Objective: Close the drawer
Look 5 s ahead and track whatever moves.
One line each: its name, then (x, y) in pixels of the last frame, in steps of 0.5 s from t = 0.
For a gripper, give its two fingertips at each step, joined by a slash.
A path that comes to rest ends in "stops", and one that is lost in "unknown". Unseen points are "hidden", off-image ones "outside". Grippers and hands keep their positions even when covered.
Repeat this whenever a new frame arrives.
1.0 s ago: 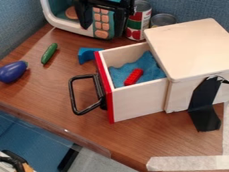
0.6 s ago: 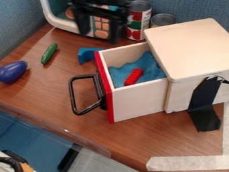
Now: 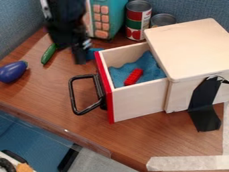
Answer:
wooden drawer with red front and black handle: (133, 81) (133, 81) (133, 81) (133, 81) (136, 81) (145, 80) (161, 75) (177, 72) (185, 70) stops
black robot gripper: (62, 49)/(80, 64) (56, 68)/(65, 84) (48, 75)/(53, 93) (53, 85)/(58, 104) (61, 94)/(67, 113) (73, 97)/(79, 117) (89, 90)/(96, 109) (104, 85)/(113, 103) (112, 82)/(122, 100) (76, 68)/(85, 84) (59, 60)/(68, 75)

